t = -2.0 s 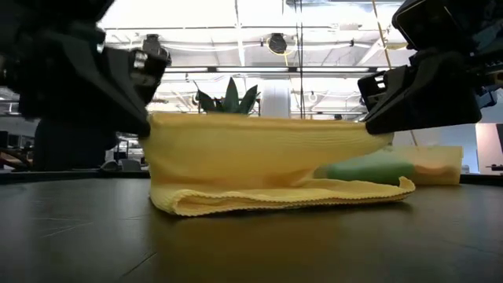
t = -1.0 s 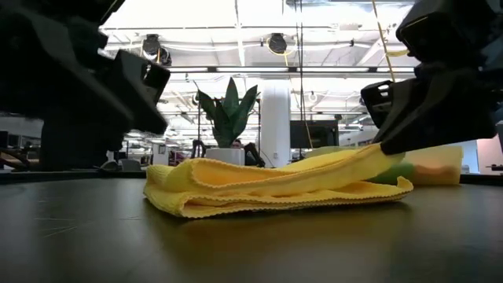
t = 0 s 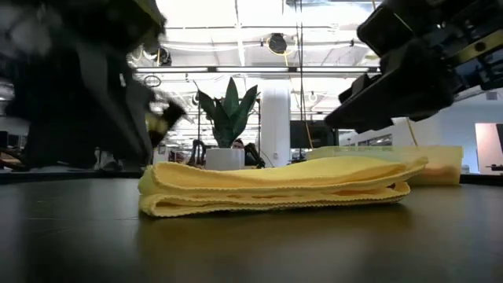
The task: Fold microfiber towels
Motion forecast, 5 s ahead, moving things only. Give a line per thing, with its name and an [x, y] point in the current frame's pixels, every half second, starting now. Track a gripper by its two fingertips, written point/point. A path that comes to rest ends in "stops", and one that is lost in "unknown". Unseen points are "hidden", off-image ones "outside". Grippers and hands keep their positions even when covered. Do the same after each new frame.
yellow microfiber towel: [275, 186] [260, 186] [248, 186] [248, 187] [248, 187] [243, 187] [233, 187] [224, 186] [228, 187] [258, 189] [267, 188]
left gripper: [147, 167]/[151, 160] [146, 170]/[152, 165] [149, 171]/[156, 167] [170, 166]/[175, 162] [191, 161]/[194, 158] [187, 155]/[190, 152] [166, 149]/[170, 146] [145, 143]/[149, 140] [115, 188]/[121, 184] [177, 157]/[182, 152] [214, 133]/[219, 129]
right gripper: [326, 123]/[325, 119] [320, 147]/[318, 142] [313, 164]/[309, 160] [299, 156]/[295, 152] [285, 148]/[281, 144] [286, 146]/[283, 142] [297, 147]/[294, 143] [309, 149]/[305, 145] [318, 105]/[315, 100] [331, 87]/[327, 81] [302, 112]/[298, 103]

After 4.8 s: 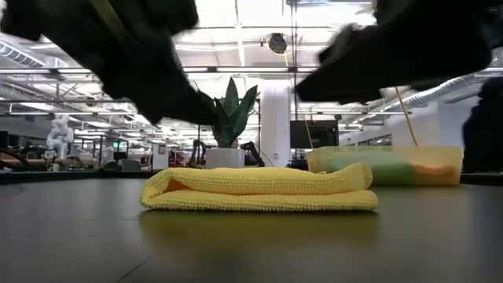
yellow microfiber towel: [258, 189] [281, 186] [304, 182] [299, 186] [289, 191] [306, 159] [311, 155] [294, 162] [293, 163] [302, 166] [307, 166]
left gripper: [215, 124]/[219, 120] [214, 146]/[219, 143] [213, 169]/[218, 165] [213, 178]/[218, 175] [232, 164]/[237, 161] [234, 172]/[238, 168] [221, 180]/[226, 176] [217, 179]/[221, 175] [215, 167]/[219, 163] [227, 152]/[231, 148] [245, 144]/[249, 139]
right gripper: [300, 97]/[296, 90] [305, 134]/[301, 122] [309, 171]/[305, 154] [310, 197]/[286, 167] [300, 209]/[276, 174] [309, 146]/[305, 130] [308, 138]/[304, 129] [278, 143]/[275, 135] [271, 147]/[268, 140] [280, 157]/[277, 150] [286, 156]/[282, 150]

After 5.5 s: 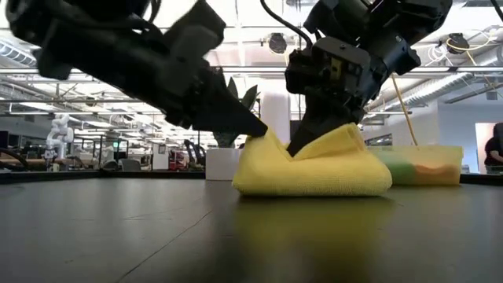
yellow microfiber towel: [313, 167] [324, 168] [335, 170] [349, 169] [360, 165] [369, 162] [375, 166] stops
left gripper: [264, 135]/[267, 130] [257, 151]/[261, 147] [251, 167]/[255, 164] [280, 182]/[281, 176] [291, 190]/[290, 183] [293, 193]/[292, 186] [294, 183]/[294, 177] [291, 177]/[293, 172] [284, 155]/[287, 150] [286, 105]/[289, 98] [309, 120]/[312, 113]
right gripper: [292, 156]/[287, 150] [303, 160]/[299, 155] [315, 164]/[311, 160] [323, 163]/[319, 157] [333, 155]/[328, 149] [342, 147]/[336, 141] [346, 156]/[340, 150] [349, 153]/[344, 147] [347, 151]/[341, 144] [344, 155]/[338, 147] [344, 155]/[338, 148]

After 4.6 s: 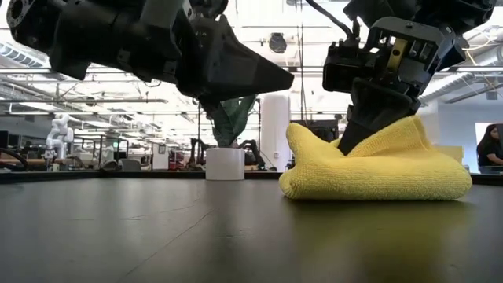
yellow microfiber towel: [374, 166] [376, 167] [376, 170] [375, 173] [374, 176] [370, 175] [370, 177] [371, 175] [372, 174] [380, 175] [388, 176]
left gripper: [290, 86]/[294, 78] [313, 132]/[316, 125] [301, 168]/[303, 161] [306, 154]/[308, 148] [311, 140]/[313, 135] [292, 165]/[294, 159] [292, 161]/[295, 156] [300, 137]/[303, 132] [294, 167]/[298, 162] [320, 178]/[325, 172] [346, 190]/[351, 182]
right gripper: [344, 155]/[338, 148] [344, 156]/[338, 149] [345, 156]/[339, 150] [356, 160]/[349, 154] [367, 164]/[360, 157] [359, 143]/[353, 138] [389, 159]/[384, 154] [395, 153]/[387, 137] [422, 193]/[406, 150] [397, 183]/[384, 156] [372, 172]/[362, 162]

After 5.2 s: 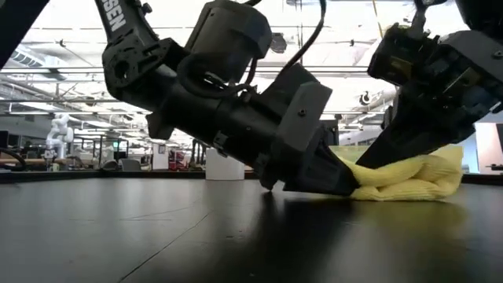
yellow microfiber towel: [391, 176] [402, 172] [403, 173] [398, 173] [393, 172] [389, 172] [388, 171] [382, 172] [381, 175] [384, 174] [390, 174]
left gripper: [354, 193]/[360, 186] [351, 181]/[355, 172] [342, 197]/[346, 190] [348, 195]/[351, 186] [347, 184]/[351, 177] [347, 166]/[351, 160] [346, 136]/[350, 130] [330, 168]/[335, 161] [326, 168]/[331, 161] [322, 167]/[326, 161] [316, 175]/[321, 168]
right gripper: [364, 169]/[355, 164] [376, 124]/[370, 119] [387, 125]/[382, 119] [381, 166]/[363, 145] [369, 162]/[360, 146] [367, 157]/[359, 146] [396, 141]/[371, 135] [412, 144]/[409, 138] [414, 165]/[407, 159] [403, 155]/[396, 148] [429, 145]/[413, 143]

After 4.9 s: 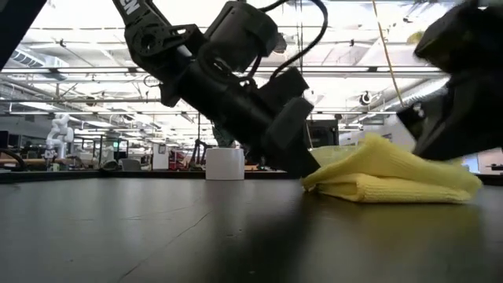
yellow microfiber towel: [390, 174] [389, 173] [387, 176] [384, 166] [400, 104] [395, 87] [394, 124] [393, 145] [395, 153] [407, 146] [424, 159]
left gripper: [316, 175]/[321, 168] [316, 175]/[321, 168] [316, 175]/[321, 168] [310, 174]/[316, 168] [286, 171]/[290, 168] [278, 174]/[282, 170] [279, 173]/[283, 168] [280, 172]/[284, 167] [280, 172]/[284, 167] [283, 169]/[288, 164] [283, 169]/[288, 164]
right gripper: [418, 158]/[413, 153] [474, 92]/[416, 103] [420, 189]/[381, 154] [391, 172]/[379, 141] [412, 61]/[406, 51] [391, 66]/[390, 60] [384, 113]/[385, 108] [385, 137]/[387, 131] [387, 145]/[390, 139] [399, 139]/[398, 127] [432, 147]/[416, 139]

